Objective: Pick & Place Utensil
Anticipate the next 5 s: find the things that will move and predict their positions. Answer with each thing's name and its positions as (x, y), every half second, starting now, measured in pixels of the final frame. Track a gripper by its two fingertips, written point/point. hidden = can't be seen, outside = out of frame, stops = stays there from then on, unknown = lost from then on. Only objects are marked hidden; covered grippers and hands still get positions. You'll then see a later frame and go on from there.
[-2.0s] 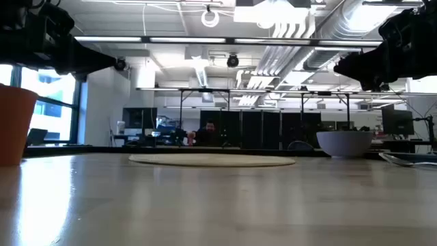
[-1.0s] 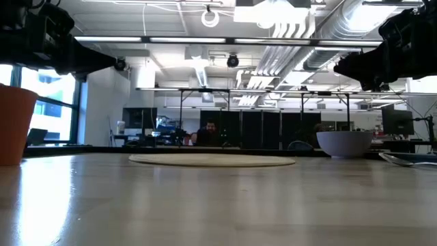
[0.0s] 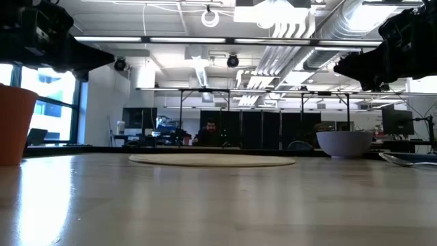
orange cup: (3, 124) (3, 124) (3, 124) (3, 124) (3, 124) (3, 124) (3, 124) (3, 124) (7, 124) (23, 123) (38, 122)
robot's left gripper: (113, 57)/(113, 57) (114, 44)/(114, 44) (118, 55)/(116, 52) (121, 53)/(117, 43) (67, 48)/(62, 31) (34, 58)/(30, 47) (17, 80)/(13, 77) outside (12, 95)/(6, 91) (41, 90)/(31, 81) (70, 69)/(58, 56)

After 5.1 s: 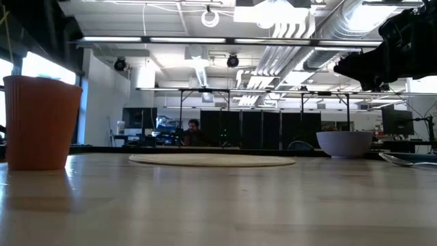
orange cup: (40, 122) (40, 122) (40, 122) (40, 122) (40, 122) (41, 122) (41, 122) (48, 122) (61, 120) (112, 111) (162, 102)
robot's left gripper: (53, 55)/(38, 39) outside outside outside (8, 159)/outside (34, 153)/(9, 159) (38, 148)/(15, 153) (68, 134)/(60, 139) (75, 133)/(69, 137) (101, 122)/(99, 125) (182, 96)/(184, 91)

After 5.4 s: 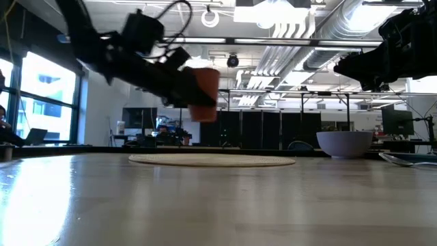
orange cup: (203, 94) (224, 108) (227, 119) (227, 131) (223, 133) stops
robot's left gripper: (209, 108)/(217, 106) (237, 115)/(244, 114) (225, 132)/(233, 128) (224, 144)/(233, 143) (219, 149)/(230, 148) (212, 152)/(224, 152) (203, 148)/(214, 148) (179, 132)/(185, 129) (173, 106)/(174, 100) (168, 104)/(168, 98) (163, 109)/(163, 104)
robot's right gripper: (339, 65)/(335, 69) (339, 65)/(335, 69) (339, 65)/(335, 69) (339, 65)/(335, 69) (339, 65)/(335, 69) (339, 64)/(335, 70) (339, 65)/(335, 69) (338, 52)/(334, 58) (327, 57)/(327, 64) (296, 72)/(299, 81) (247, 109)/(260, 113)

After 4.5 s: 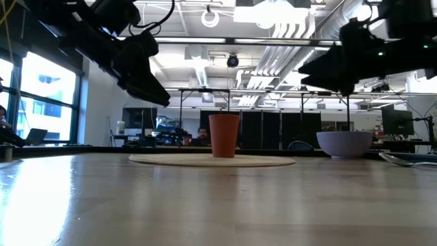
orange cup: (224, 135) (223, 135) (223, 135) (222, 135) (220, 135) (220, 135) (233, 136) (244, 136) (247, 136) stops
robot's left gripper: (168, 104)/(168, 98) (163, 109)/(163, 104) (162, 110)/(161, 105) (162, 111)/(161, 105) (162, 110)/(161, 104) (166, 106)/(166, 99) (166, 106)/(164, 96) (165, 107)/(163, 97) (165, 107)/(163, 98) stops
robot's right gripper: (296, 72)/(299, 81) (247, 109)/(260, 113) (221, 137)/(237, 138) (215, 133)/(231, 131) (206, 136)/(221, 136) (205, 133)/(220, 133) (220, 128)/(236, 127) (233, 132)/(250, 130) (234, 134)/(251, 133) (232, 139)/(254, 139) (239, 132)/(262, 132)

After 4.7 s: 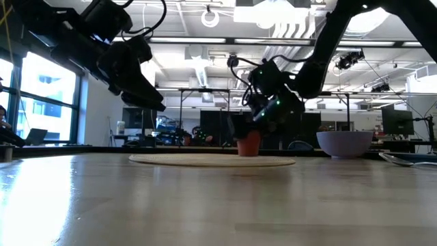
lavender bowl: (345, 143) (345, 143) (345, 143) (345, 143) (345, 143) (346, 143) (348, 141) (343, 132) (331, 124) (294, 125) (227, 125)
robot's left gripper: (163, 109)/(161, 99) (163, 109)/(160, 100) (162, 111)/(159, 101) (162, 111)/(159, 101) (161, 112)/(158, 103) (160, 112)/(159, 102) (160, 112)/(159, 102) (158, 115)/(157, 105) (158, 115)/(156, 105) (152, 105)/(150, 95) (141, 94)/(139, 83)
robot's right gripper: (234, 140)/(256, 139) (244, 122)/(266, 123) (289, 107)/(309, 105) (307, 139)/(326, 137) (314, 141)/(327, 140) (319, 140)/(322, 140) (321, 137)/(322, 137) (317, 128)/(318, 128) (311, 118)/(311, 118) (275, 119)/(275, 119) (201, 115)/(201, 115)

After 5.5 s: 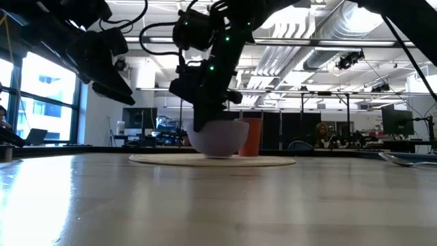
robot's left gripper: (133, 102)/(130, 92) (133, 102)/(130, 92) (132, 102)/(131, 90) (135, 90)/(129, 74) (135, 90)/(128, 75) (138, 83)/(129, 68) (139, 84)/(134, 64) (140, 86)/(136, 66) (156, 84)/(154, 67) (184, 93)/(188, 75) (222, 95)/(233, 75)
robot's right gripper: (196, 130)/(197, 130) (195, 129)/(197, 129) (192, 102)/(199, 102) (277, 69)/(279, 69) outside outside outside outside outside (364, 153)/(364, 153) (288, 126)/(289, 126)

